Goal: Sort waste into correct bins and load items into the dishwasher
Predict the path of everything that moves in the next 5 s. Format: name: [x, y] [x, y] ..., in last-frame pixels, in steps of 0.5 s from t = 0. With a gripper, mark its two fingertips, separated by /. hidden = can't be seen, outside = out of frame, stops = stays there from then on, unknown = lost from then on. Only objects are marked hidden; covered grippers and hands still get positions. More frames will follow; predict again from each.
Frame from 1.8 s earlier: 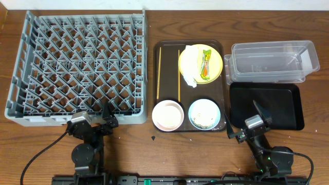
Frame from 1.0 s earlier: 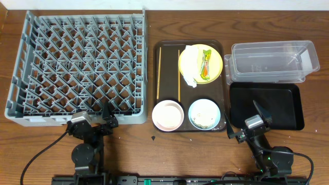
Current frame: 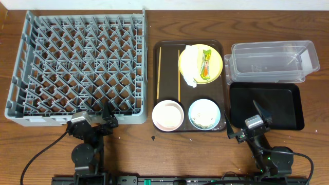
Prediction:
white paper napkin: [191, 65] [191, 65] [191, 65] [191, 65] [191, 65] [191, 65] [190, 66] [217, 43] [242, 56] [259, 64] [260, 64]
robot's left gripper: [81, 110]/[106, 103] [81, 110]/[106, 102] [87, 99]/[114, 99] [88, 94]/[115, 91] [90, 94]/[117, 89] stops
robot's right gripper: [225, 114]/[252, 102] [225, 113]/[252, 101] [226, 111]/[254, 97] [222, 68]/[248, 53] [206, 56]/[226, 49] [182, 66]/[195, 64] [190, 67]/[191, 66] [219, 42]/[219, 42] [258, 44]/[266, 55] [206, 46]/[220, 48] [203, 63]/[208, 63]

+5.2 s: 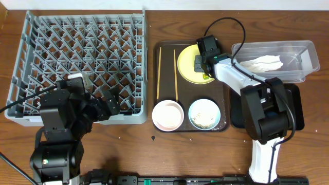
green and orange snack wrapper: [206, 65] [240, 60] [258, 62] [262, 65] [262, 65] [262, 65] hidden [262, 65] stops
white cup: [168, 115] [168, 115] [168, 115] [168, 115] [168, 115] [167, 105] [164, 76] [158, 69] [152, 75] [143, 75] [107, 86]
robot's left gripper: [91, 94]/[117, 89] [91, 94]/[117, 89] [91, 94]/[117, 89] [91, 94]/[117, 89] [92, 98]/[118, 93] [94, 96]/[120, 91] [129, 76]/[143, 74] [144, 77]/[147, 79] [147, 80]/[148, 82] [145, 76]/[149, 77] [96, 100]/[108, 88]
robot's right gripper: [205, 63]/[205, 63] [244, 40]/[244, 40] [253, 41]/[263, 53] [183, 80]/[192, 79] [173, 108]/[179, 105] [180, 107]/[180, 107] [178, 52]/[178, 52] [158, 68]/[158, 68] [150, 71]/[150, 71] [155, 70]/[159, 60] [169, 78]/[178, 73]

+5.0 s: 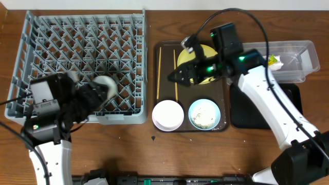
white cup: [103, 88] [85, 104] [88, 106] hidden hidden hidden hidden hidden hidden hidden hidden
light blue bowl: [204, 114] [204, 114] [204, 114] [205, 112] [207, 109] [209, 104] [212, 98] [227, 89] [244, 89] [255, 89] [255, 89]
rice and food scraps: [204, 118] [204, 118] [204, 118] [205, 115] [206, 112] [209, 107] [213, 102] [232, 95] [247, 103] [257, 108] [257, 107]
robot's left gripper: [91, 101]/[103, 88] [73, 110]/[87, 97] [78, 106]/[98, 89] [92, 93]/[116, 87] [93, 94]/[117, 88] [94, 96]/[117, 90] stops
robot's right gripper: [168, 79]/[178, 75] [161, 88]/[173, 81] [165, 91]/[181, 83] [188, 101]/[197, 100] [187, 105]/[195, 106] [197, 101]/[197, 101] [191, 98]/[191, 98] [228, 82]/[228, 82] [249, 86]/[249, 86] [258, 84]/[258, 84] [259, 83]/[259, 83]

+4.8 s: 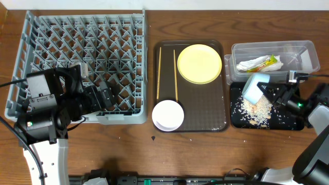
light blue bowl: [256, 88] [255, 91] [252, 90] [252, 91] [246, 90] [218, 86] [207, 100] [204, 103] stops
robot's left gripper: [95, 96]/[118, 88] [95, 96]/[118, 89] [95, 97]/[118, 89] [96, 97]/[118, 89] [96, 97]/[119, 90] [96, 97]/[118, 89] [95, 96]/[118, 88] [117, 82]/[144, 83] [155, 66]/[178, 70] [169, 79]/[178, 80] [174, 81]/[175, 81]
robot's right gripper: [259, 84]/[259, 84] [258, 84]/[258, 84] [255, 83]/[255, 83] [254, 84]/[254, 84] [246, 84]/[246, 84] [212, 85]/[212, 85] [192, 107]/[192, 107] [198, 81]/[210, 79] [220, 69]/[230, 70] [218, 70]/[227, 71] [218, 71]/[227, 72]

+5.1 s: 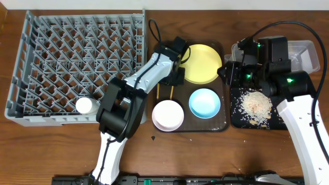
wooden chopstick: [175, 75] [145, 60] [135, 78] stops
wooden chopstick: [159, 73] [159, 73] [159, 73] [159, 73] [159, 73] [160, 73] [167, 75] [164, 76] [148, 77] [135, 78] [135, 78]
robot's left gripper: [173, 82]/[174, 82] [142, 58]/[143, 58] [132, 69]/[133, 69] [156, 63]/[167, 64] [156, 71]/[166, 74] [162, 73]/[170, 75] [170, 75]/[174, 76] [164, 65]/[165, 65] [133, 63]/[135, 63] [136, 69]/[144, 68] [174, 77]/[185, 81]
robot's right gripper: [218, 71]/[227, 72] [218, 71]/[227, 72] [218, 71]/[227, 72] [218, 71]/[227, 72] [218, 71]/[227, 72] [218, 72]/[227, 73] [218, 72]/[227, 73] [218, 72]/[227, 73] [218, 73]/[227, 74] [218, 73]/[227, 74] [236, 74]/[252, 81]

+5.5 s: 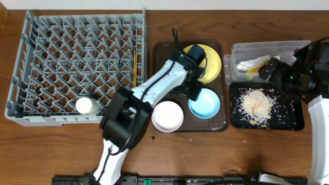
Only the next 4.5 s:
light blue bowl: [204, 103] [195, 93] [170, 80] [100, 64] [91, 67] [94, 70] [98, 75] [111, 82] stops
robot's left gripper: [187, 95]/[197, 99] [191, 100]/[192, 100] [151, 66]/[152, 66] [86, 62]/[87, 62] [82, 66]/[83, 66] [87, 67]/[88, 67] [93, 71]/[94, 71] [111, 75]/[122, 79] [153, 80]/[154, 80] [174, 110]/[174, 110]

